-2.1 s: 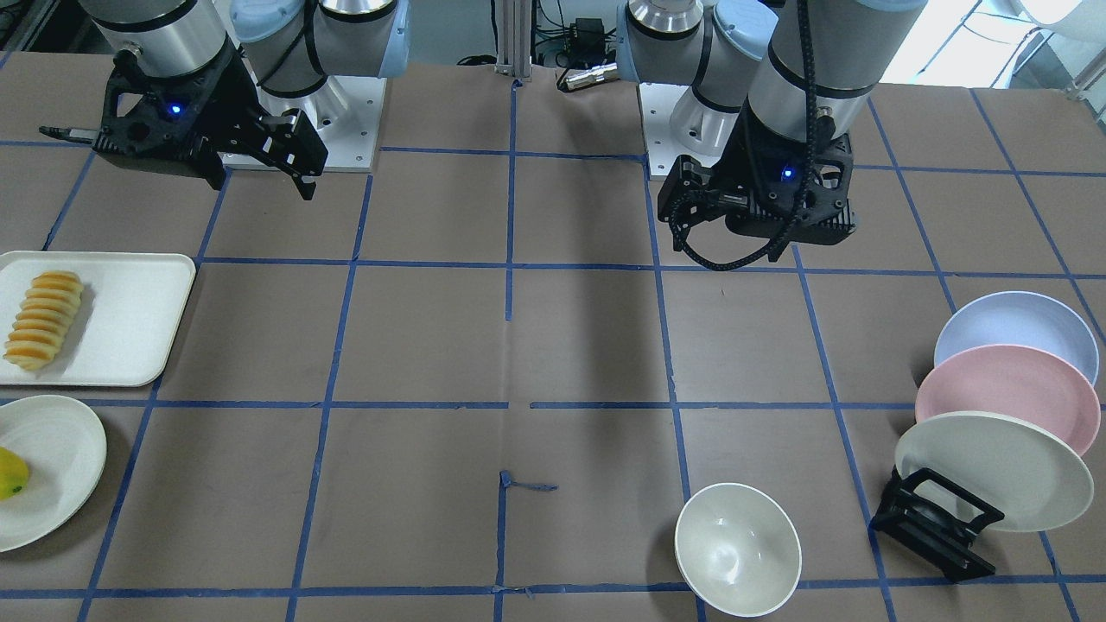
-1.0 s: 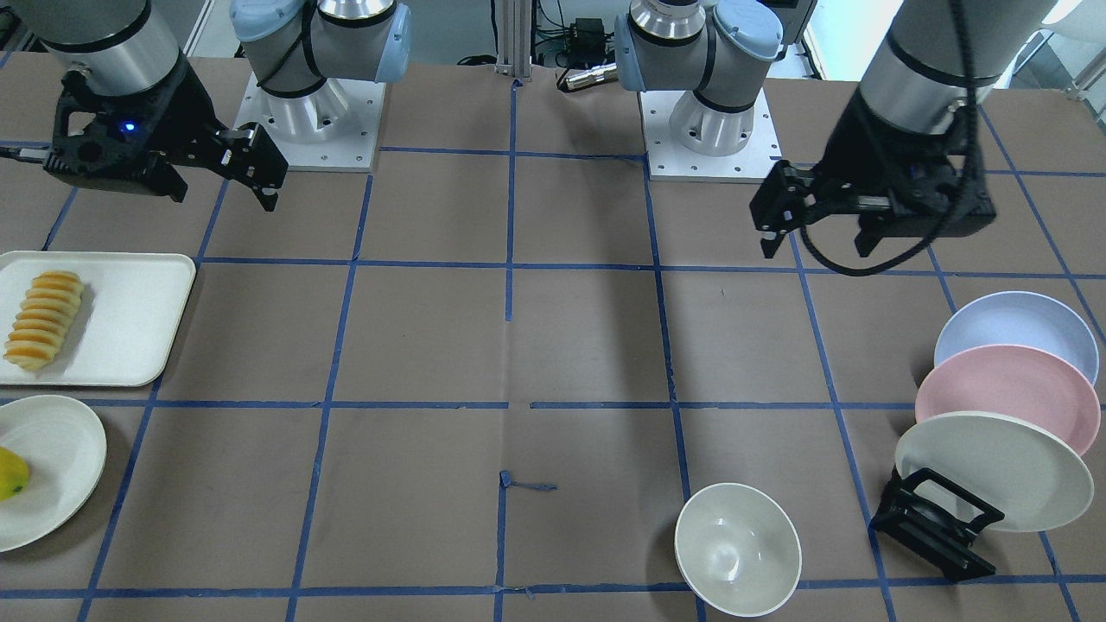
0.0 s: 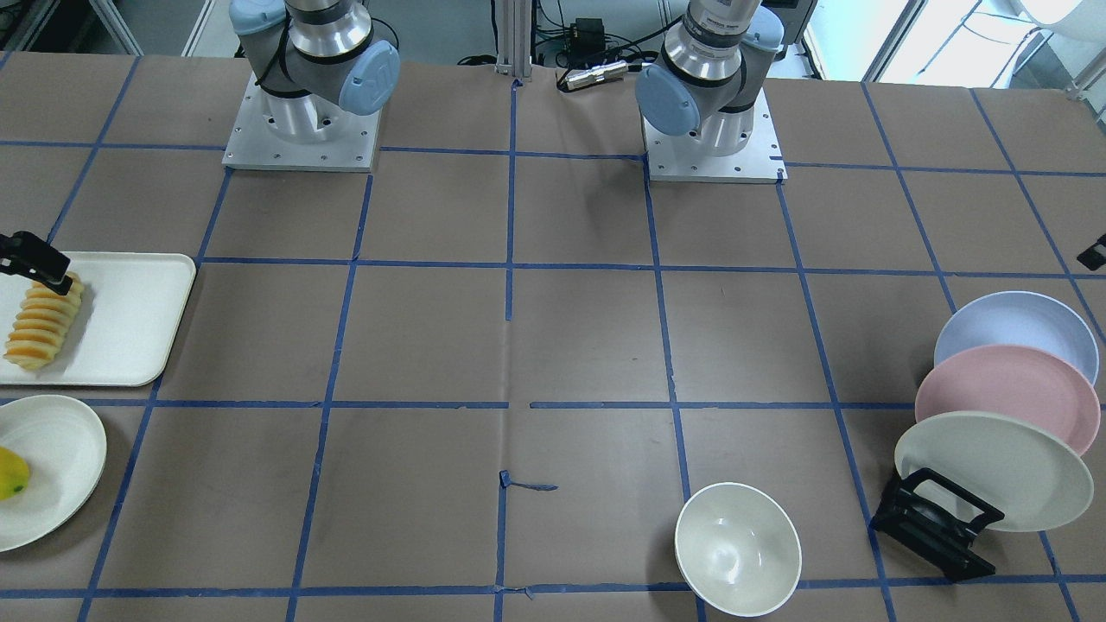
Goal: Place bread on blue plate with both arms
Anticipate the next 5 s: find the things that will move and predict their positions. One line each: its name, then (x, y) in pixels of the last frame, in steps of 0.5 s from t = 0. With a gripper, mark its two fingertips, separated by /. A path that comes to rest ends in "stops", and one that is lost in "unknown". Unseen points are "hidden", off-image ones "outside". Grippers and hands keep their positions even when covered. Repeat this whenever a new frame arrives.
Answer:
ridged yellow bread loaf: (43, 320) (43, 320) (43, 320) (41, 314) (38, 307) (42, 298) (65, 280) (119, 270) (185, 266) (242, 264) (299, 261)
blue plate: (1016, 344) (1016, 344) (1016, 344) (1021, 341) (1027, 336) (1025, 318) (999, 259) (904, 231) (774, 255) (656, 310) (539, 365)
robot's left gripper: outside/(1082, 262) outside/(1097, 311) (1101, 284)/(1072, 319) (1081, 299)/(1066, 318) (1071, 309)/(1069, 311) (1090, 297)/(1090, 297) (1079, 227)/(1079, 227) (957, 178)/(957, 178) (811, 202)/(811, 202) (673, 263)/(673, 263) (584, 316)/(584, 316)
robot's right gripper: (67, 287)/outside (15, 330)/outside (44, 340)/outside (62, 332)/(1, 323) (54, 326)/(24, 321) (37, 303)/(24, 301) (60, 283)/(52, 282) (114, 280)/(106, 280) (212, 270)/(204, 270) (283, 266)/(275, 265) (301, 267)/(294, 267)

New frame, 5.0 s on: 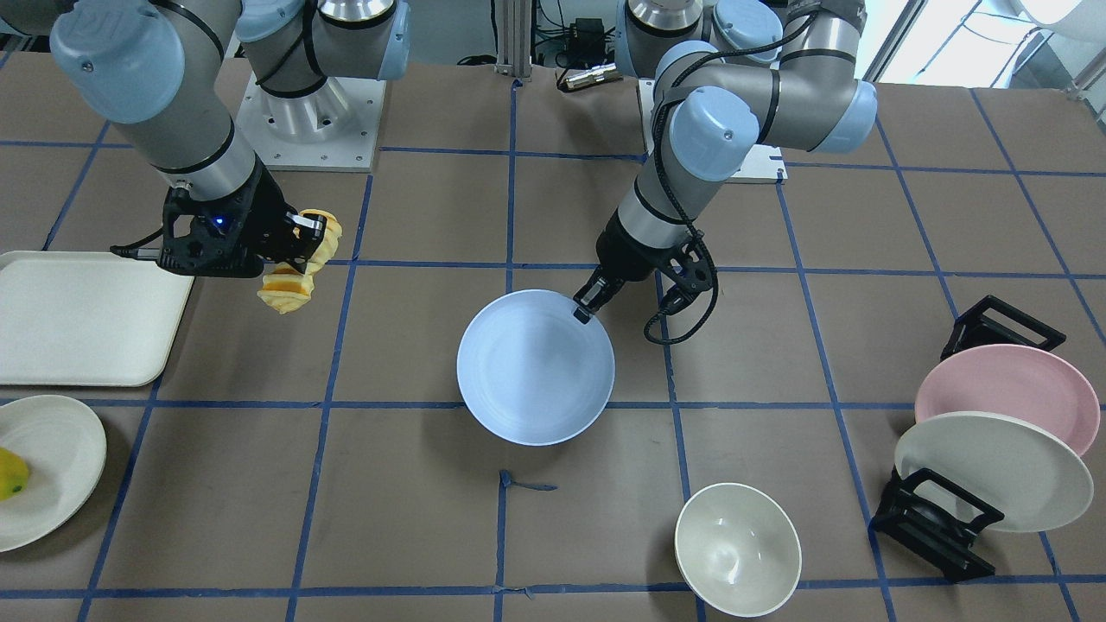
ridged yellow bread loaf: (301, 261) (322, 267) (357, 282) (417, 314) (463, 343) (480, 356) (497, 368) stops
blue plate: (536, 366) (511, 380) (494, 389) stops
robot's left gripper: (583, 317)/(583, 317) (548, 345)/(548, 345) (567, 345)/(553, 354) (656, 313)/(613, 335) (751, 244)/(680, 262) (759, 232)/(681, 236) (760, 235)/(680, 233) (767, 237)/(687, 234) stops
robot's right gripper: (302, 267)/(294, 267) (317, 271)/(309, 270) (347, 282)/(340, 282) (411, 317)/(403, 317) (484, 352)/(477, 351) (502, 367)/(495, 366) (502, 371)/(495, 371) (518, 380)/(488, 379) (531, 379)/(469, 379) (449, 343)/(377, 339) (341, 243)/(259, 241)

